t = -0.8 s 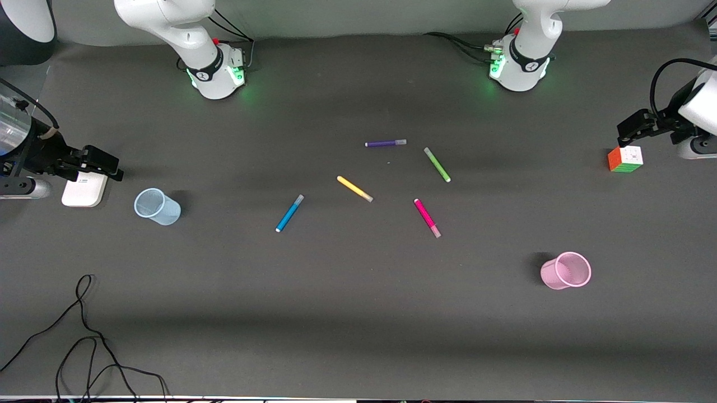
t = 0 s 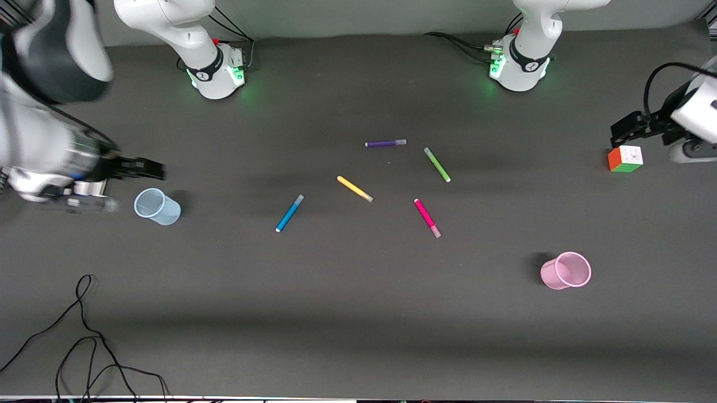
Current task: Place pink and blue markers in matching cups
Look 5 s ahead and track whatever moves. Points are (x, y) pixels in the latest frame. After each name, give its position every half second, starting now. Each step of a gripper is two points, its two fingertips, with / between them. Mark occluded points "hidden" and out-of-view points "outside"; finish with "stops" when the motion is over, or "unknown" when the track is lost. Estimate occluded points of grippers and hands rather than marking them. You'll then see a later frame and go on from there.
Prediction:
blue marker: (289, 213) (289, 213) (289, 213) (289, 213) (291, 214) (293, 215) (292, 216) (287, 217) (251, 221) (162, 200) (138, 203)
pink marker: (427, 217) (427, 217) (427, 217) (427, 217) (427, 217) (427, 217) (426, 218) (440, 220) (502, 222) (603, 252) (601, 287)
robot's left gripper: (613, 144)/(661, 142) (550, 168)/(592, 165) (451, 215)/(482, 200) (430, 233)/(454, 215) (415, 230)/(435, 213) (419, 226)/(432, 216) (424, 222)/(428, 219) (430, 225)/(434, 222) (502, 231)/(508, 228) (606, 253)/(613, 254) (609, 302)/(617, 304)
robot's right gripper: (123, 175)/(161, 176) (229, 182)/(258, 187) (261, 203)/(285, 214) (274, 216)/(296, 228) (279, 218)/(294, 227) (281, 220)/(293, 228) (285, 223)/(289, 226) (278, 225)/(283, 228) (242, 230)/(247, 232) (151, 210)/(157, 211) (110, 204)/(116, 203)

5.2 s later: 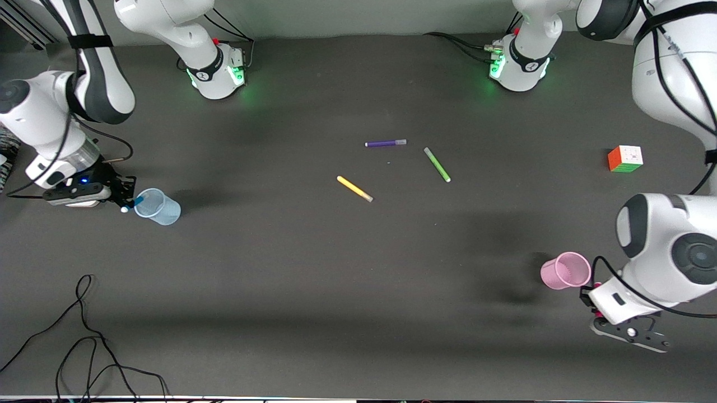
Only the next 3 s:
blue marker: (131, 205) (139, 208) (152, 209) stops
pink marker: (595, 302) (580, 298) (574, 285) (570, 280) (567, 274) stops
robot's left gripper: (594, 309)/(602, 312) (577, 300)/(583, 302) (573, 284)/(580, 286) (566, 280)/(584, 285) (565, 266)/(605, 274) (569, 208)/(614, 210) (589, 160)/(637, 159)
robot's right gripper: (125, 207)/(131, 206) (129, 210)/(136, 209) (117, 209)/(147, 205) (117, 196)/(148, 192) (85, 190)/(123, 187) (96, 181)/(136, 179) (87, 176)/(128, 174)

